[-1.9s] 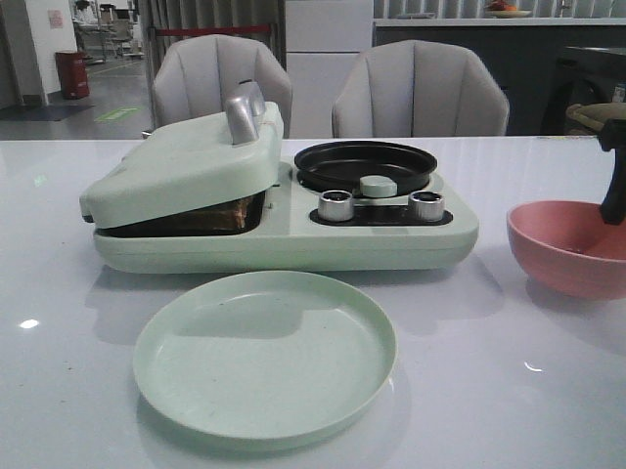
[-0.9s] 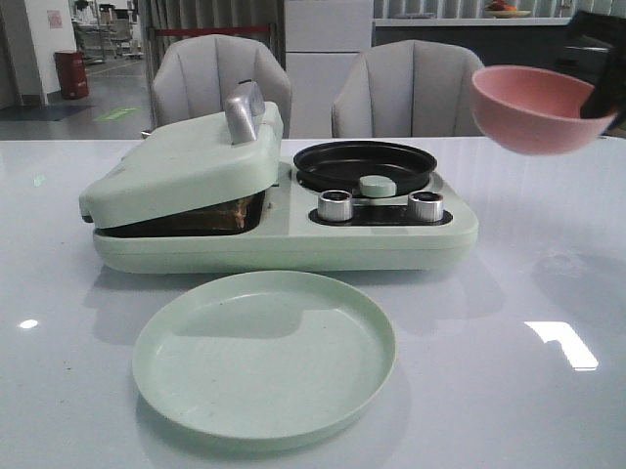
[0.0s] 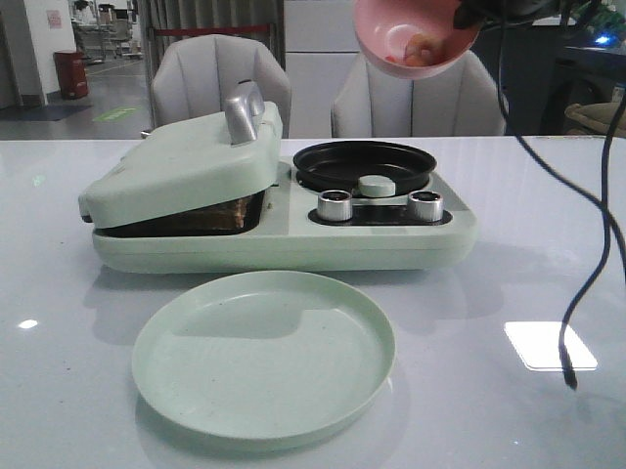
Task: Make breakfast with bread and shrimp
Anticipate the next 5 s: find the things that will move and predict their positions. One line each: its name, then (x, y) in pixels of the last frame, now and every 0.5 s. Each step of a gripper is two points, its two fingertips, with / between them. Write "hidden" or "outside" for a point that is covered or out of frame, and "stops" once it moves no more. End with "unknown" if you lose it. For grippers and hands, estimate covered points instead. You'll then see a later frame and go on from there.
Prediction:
pink bowl: (417, 23) (402, 53) (364, 100) (370, 83) (403, 56) (484, 89) (564, 178) (570, 250) (570, 255) stops
shrimp: (423, 51) (399, 94) (374, 153) (367, 173) (366, 178) stops
robot's right gripper: (456, 23)/(471, 26) (447, 34)/(463, 31) (385, 68)/(397, 56) (440, 57)/(456, 58) (432, 31)/(448, 36) (547, 97)/(565, 103) outside (622, 263)/outside (615, 150)/outside outside outside

